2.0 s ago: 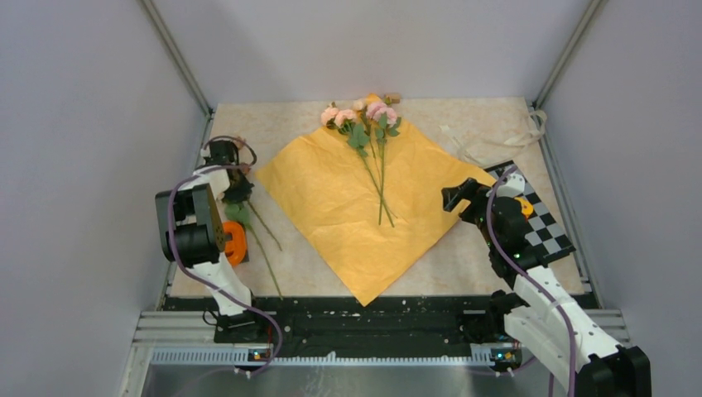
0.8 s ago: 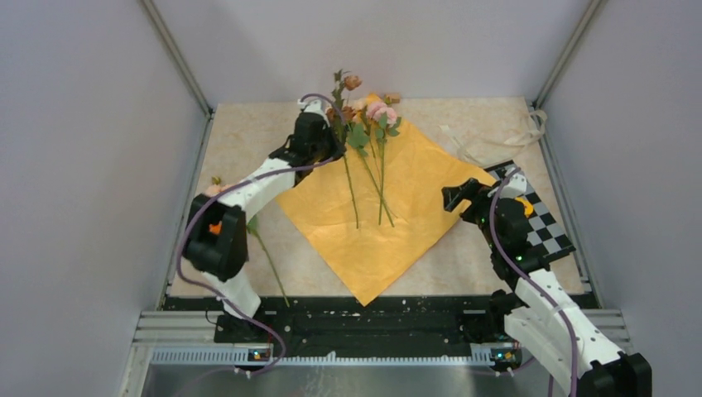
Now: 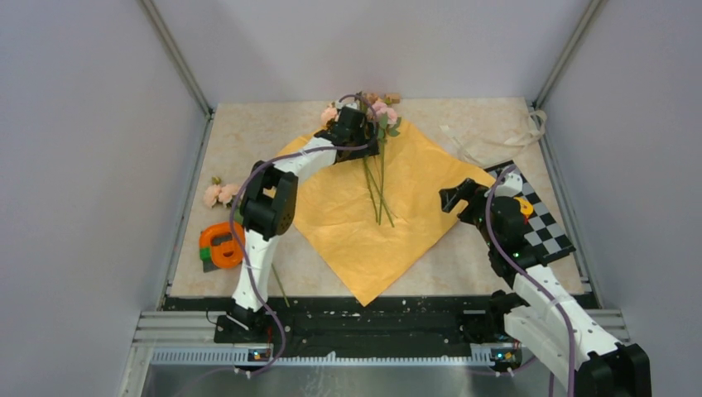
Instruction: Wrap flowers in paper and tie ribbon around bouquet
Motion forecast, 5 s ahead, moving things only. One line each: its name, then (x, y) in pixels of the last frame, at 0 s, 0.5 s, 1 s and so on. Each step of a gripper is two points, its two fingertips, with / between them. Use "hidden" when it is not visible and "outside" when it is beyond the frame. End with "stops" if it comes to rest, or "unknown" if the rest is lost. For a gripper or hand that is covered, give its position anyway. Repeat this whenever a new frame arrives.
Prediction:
peach flower stem with bud: (248, 231) (248, 231) (248, 231) (251, 227) (252, 225) (253, 223) (255, 218) (260, 196) (333, 130) (359, 136) (359, 140)
robot's left gripper: (352, 156)/(377, 151) (286, 182)/(316, 170) (241, 238)/(264, 217) (241, 227)/(260, 210) (240, 212)/(261, 190) (250, 232)/(268, 216) (257, 223)/(257, 223) (265, 194)/(265, 194) (338, 134)/(338, 134) (366, 137)/(366, 137) (361, 145)/(374, 140)

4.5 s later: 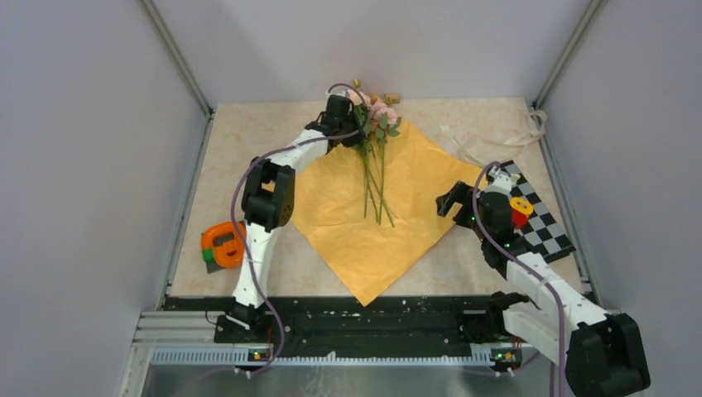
robot's left gripper: (366, 138)/(367, 138) (360, 146)/(375, 140) (353, 141)/(378, 133) (323, 226)/(349, 219) (324, 277)/(344, 267) (332, 273)/(349, 264) (336, 266)/(352, 258) (336, 264)/(352, 254) stops
robot's right gripper: (439, 198)/(466, 207) (439, 200)/(467, 208) (432, 199)/(459, 204) (386, 242)/(412, 232) (390, 277)/(414, 274) (378, 264)/(400, 266) (368, 268)/(388, 263) (369, 290)/(380, 264) (375, 306)/(374, 271) (371, 291)/(372, 259) (374, 274)/(377, 258)

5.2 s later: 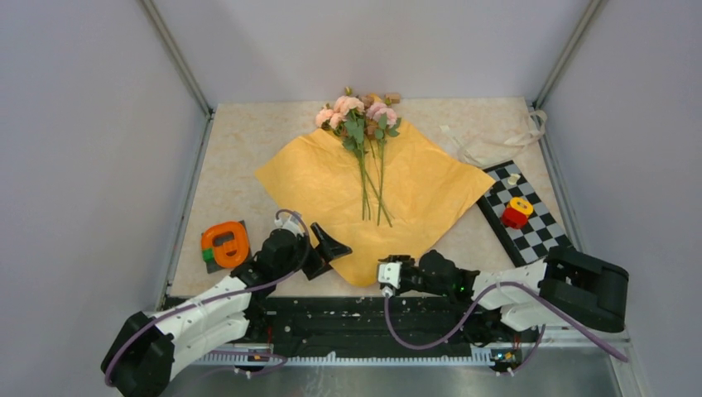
robot's left gripper: (334, 264)/(350, 249) (333, 261)/(350, 247) (329, 253)/(349, 244) (335, 244)/(357, 241) (341, 229)/(366, 225) (337, 227)/(362, 222) (338, 231)/(362, 224) (339, 233)/(361, 226) (344, 244)/(366, 238) (351, 242)/(373, 235) (337, 246)/(360, 237)
robot's right gripper: (376, 276)/(378, 260) (377, 262)/(377, 262) (377, 233)/(377, 233) (380, 217)/(380, 216) (378, 208)/(378, 207) (376, 209)/(379, 205) (379, 202)/(398, 187) (374, 224)/(383, 221) (372, 235)/(378, 233) (374, 237)/(380, 236) (405, 249)/(412, 248)

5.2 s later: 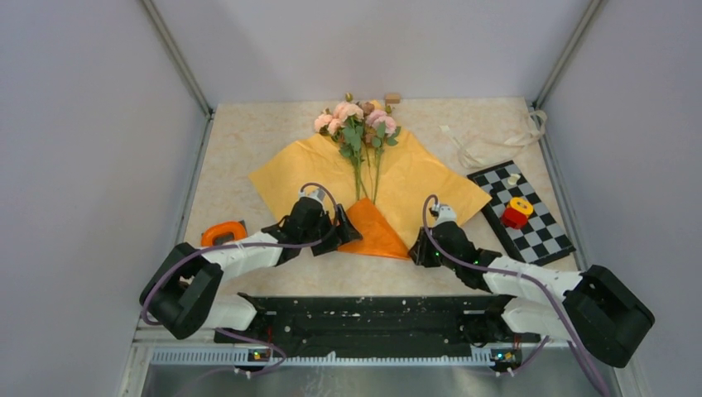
robot's left gripper: (337, 247)/(360, 237) (338, 247)/(360, 236) (339, 248)/(361, 237) (339, 248)/(361, 237) (339, 248)/(360, 236) (339, 248)/(360, 236) (339, 249)/(360, 237) (304, 252)/(327, 236) (299, 245)/(315, 231) (305, 240)/(311, 235) (307, 237)/(307, 237)
robot's right gripper: (410, 252)/(416, 251) (377, 231)/(380, 230) (364, 251)/(365, 251) (391, 257)/(391, 257) (425, 261)/(426, 261) (393, 234)/(393, 234) (347, 231)/(347, 231) stops

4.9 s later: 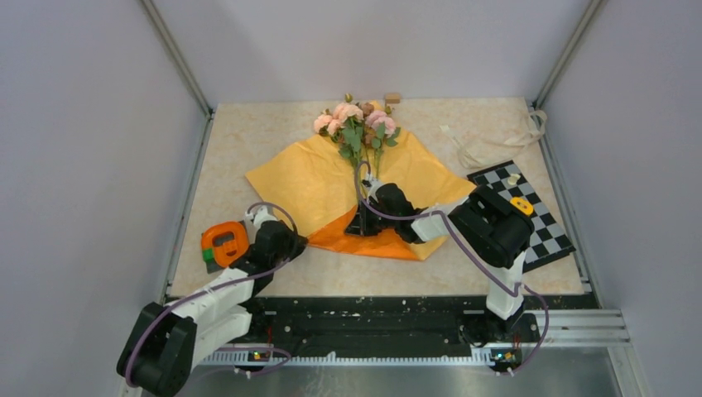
orange wrapping paper: (366, 189) (375, 188) (390, 190) (394, 191) (395, 192) (396, 192) (398, 191) stops
robot's left gripper: (306, 239)/(306, 239) (330, 222)/(330, 222) (351, 222)/(351, 222) (344, 225)/(344, 225) (348, 226)/(348, 226) (369, 230)/(369, 230) (379, 232)/(379, 232) (381, 233)/(381, 233) (383, 233)/(383, 233) (383, 233)/(384, 233) (382, 225)/(394, 226)
robot's right gripper: (345, 232)/(346, 232) (345, 232)/(346, 232) (345, 232)/(345, 232) (356, 228)/(357, 228) (380, 239)/(382, 239) (378, 239)/(379, 239) (378, 239)/(380, 239) (383, 235)/(390, 234) (391, 201)/(413, 203) (388, 196)/(390, 197) (396, 196)/(396, 196)

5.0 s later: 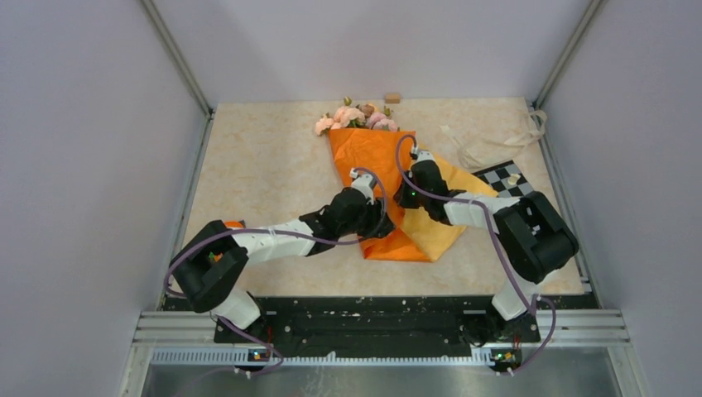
robot's left gripper: (381, 223)/(394, 225) (366, 214)/(375, 213) (370, 222)/(377, 221) (370, 222)/(377, 220) (370, 222)/(377, 220) (370, 223)/(377, 220) (361, 207)/(369, 204) (350, 178)/(355, 175) (341, 168)/(347, 166) stops
robot's right gripper: (395, 197)/(395, 197) (397, 200)/(397, 200) (403, 192)/(408, 192) (377, 224)/(378, 224) (371, 235)/(371, 235) (367, 245)/(367, 245) (372, 250)/(372, 250) (373, 248)/(373, 248) (375, 246)/(376, 246) (352, 209)/(352, 209) (363, 237)/(364, 237)

